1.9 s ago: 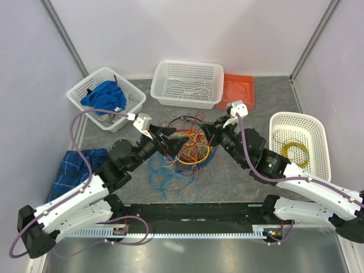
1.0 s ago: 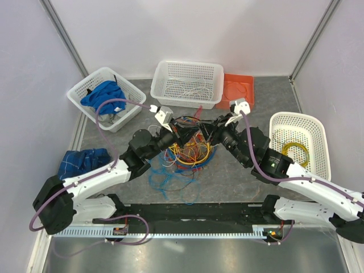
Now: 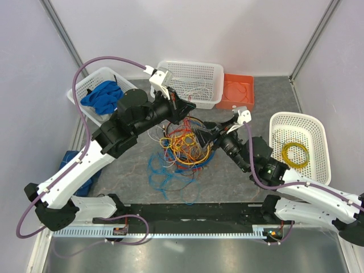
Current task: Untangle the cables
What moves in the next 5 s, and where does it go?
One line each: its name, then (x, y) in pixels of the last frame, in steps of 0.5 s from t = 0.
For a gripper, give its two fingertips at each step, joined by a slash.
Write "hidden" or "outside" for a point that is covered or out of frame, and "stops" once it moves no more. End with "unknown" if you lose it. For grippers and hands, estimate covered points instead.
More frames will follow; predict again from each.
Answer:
thin red wire: (188, 125) (189, 124) (192, 121) (210, 108) (208, 107) (208, 104) (213, 98) (237, 91) (270, 82) (258, 99) (218, 87)
thin yellow wire: (182, 142) (183, 142) (184, 143) (191, 142) (191, 143) (191, 143) (190, 145) (189, 145) stops
robot's left gripper: (195, 105)/(195, 105) (196, 106)/(196, 106) (170, 105)/(187, 112) (175, 122)/(190, 129) (192, 115)/(204, 123) (199, 112)/(199, 112) (173, 133)/(186, 132) (162, 145)/(179, 141) (154, 151)/(170, 145) (155, 146)/(171, 139) (147, 140)/(161, 134)
robot's right gripper: (193, 128)/(204, 122) (185, 123)/(188, 121) (199, 97)/(199, 97) (221, 72)/(221, 72) (217, 75)/(217, 75) (221, 75)/(221, 75) (229, 65)/(229, 65) (238, 60)/(238, 60) (302, 38)/(302, 38) (259, 48)/(259, 48) (245, 25)/(245, 25)

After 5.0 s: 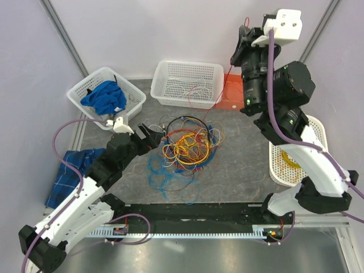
thin red wire: (217, 86) (237, 86) (247, 71) (248, 62) (245, 67) (237, 85) (235, 88) stops
robot's left gripper: (147, 140)/(161, 134) (149, 154)/(163, 149) (150, 159)/(164, 155) (150, 160)/(164, 156) (151, 161)/(164, 157) (151, 161)/(164, 157) (152, 162)/(165, 158) (153, 162)/(166, 158) (153, 162)/(166, 158) (152, 162)/(165, 158) (152, 160)/(166, 155)
robot's right gripper: (245, 25)/(245, 25) outside outside outside outside (246, 49)/(246, 49) (230, 73)/(230, 73) (227, 64)/(227, 64) (231, 89)/(231, 89) (229, 84)/(238, 89) (205, 85)/(218, 88)

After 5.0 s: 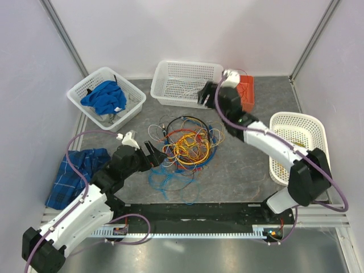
thin red wire: (193, 149) (193, 149) (195, 147) (196, 145) (198, 143) (197, 142) (193, 138) (186, 122) (187, 120) (190, 118) (209, 106)
robot's left gripper: (152, 160)/(166, 155) (151, 158)/(164, 153) (150, 157)/(163, 151) (152, 128)/(167, 124) (185, 139)/(194, 149) (203, 143)/(208, 152) (198, 137)/(198, 137) (195, 105)/(195, 105) (199, 104)/(199, 104) (197, 104)/(197, 104) (165, 118)/(183, 124)
robot's right gripper: (200, 93)/(213, 94) (182, 143)/(195, 139) (188, 147)/(188, 147) (200, 125)/(200, 125) (208, 127)/(208, 127) (204, 127)/(204, 127) (205, 127)/(217, 123) (200, 141)/(210, 136) (180, 142)/(191, 136) (180, 135)/(180, 135) (220, 79)/(220, 79)

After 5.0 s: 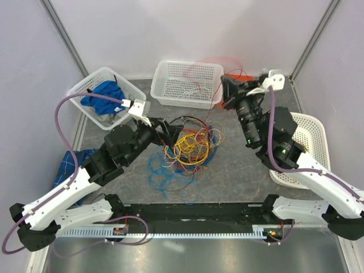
thin red wire: (210, 105) (216, 102) (228, 81) (257, 46) (250, 65) (268, 56) (264, 58) (249, 68) (242, 81) (238, 89) (237, 92)
robot's left gripper: (164, 119)/(182, 125) (166, 138)/(182, 142) (177, 143)/(190, 147) (181, 148)/(194, 151) (183, 152)/(195, 155) (169, 162)/(179, 164) (164, 168)/(175, 170) stops
robot's right gripper: (223, 75)/(223, 75) (240, 41)/(240, 41) (258, 21)/(258, 21) outside outside (269, 8)/(269, 8) (266, 17)/(266, 17) (255, 25)/(255, 25) (240, 54)/(240, 54) (235, 73)/(235, 73) (227, 84)/(238, 88)

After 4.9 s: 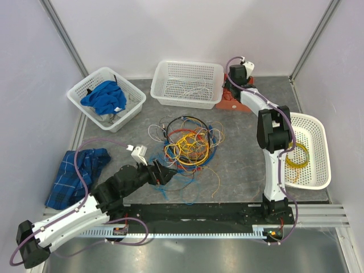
thin yellow wire: (188, 145) (188, 145) (188, 145) (188, 145) (189, 142) (192, 140) (191, 140) (189, 137) (185, 116) (178, 123) (178, 123)
robot's left gripper: (164, 168)/(176, 170) (163, 166)/(175, 167) (160, 163)/(173, 164) (159, 164)/(172, 164) (154, 149)/(168, 151) (171, 141)/(184, 145) (185, 134)/(191, 136) (183, 132)/(183, 132) (164, 105)/(164, 105) (171, 109)/(171, 109) (170, 110)/(170, 110)
robot's right gripper: (228, 84)/(238, 88) (226, 73)/(242, 81) (198, 137)/(212, 137) (201, 148)/(201, 148) (196, 131)/(196, 131) (198, 134)/(198, 134) (197, 139)/(197, 139) (199, 140)/(214, 135) (202, 135)/(215, 131) (182, 137)/(193, 131) (180, 133)/(181, 133)

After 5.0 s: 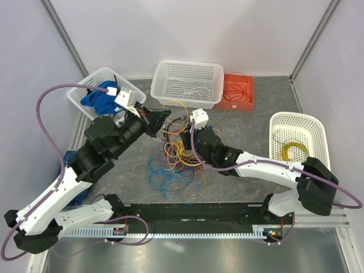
thin yellow wire: (177, 123) (188, 130) (245, 126) (269, 104) (285, 127) (283, 133) (282, 137) stops
robot's left gripper: (170, 110)/(170, 110) (153, 116)/(170, 121) (155, 136)/(172, 138) (163, 151)/(179, 151) (165, 160)/(180, 160) (165, 164)/(180, 163) (166, 165)/(180, 164) (166, 166)/(181, 164) (162, 165)/(177, 162) (158, 161)/(174, 158) (155, 143)/(172, 143)
robot's right gripper: (181, 132)/(181, 132) (202, 109)/(202, 109) (261, 85)/(261, 85) (317, 73)/(317, 73) (329, 101)/(329, 101) (319, 137)/(319, 137) (294, 116)/(305, 130) (204, 135)/(219, 136) (184, 147)/(196, 144) (185, 139)/(185, 139) (187, 134)/(187, 134)

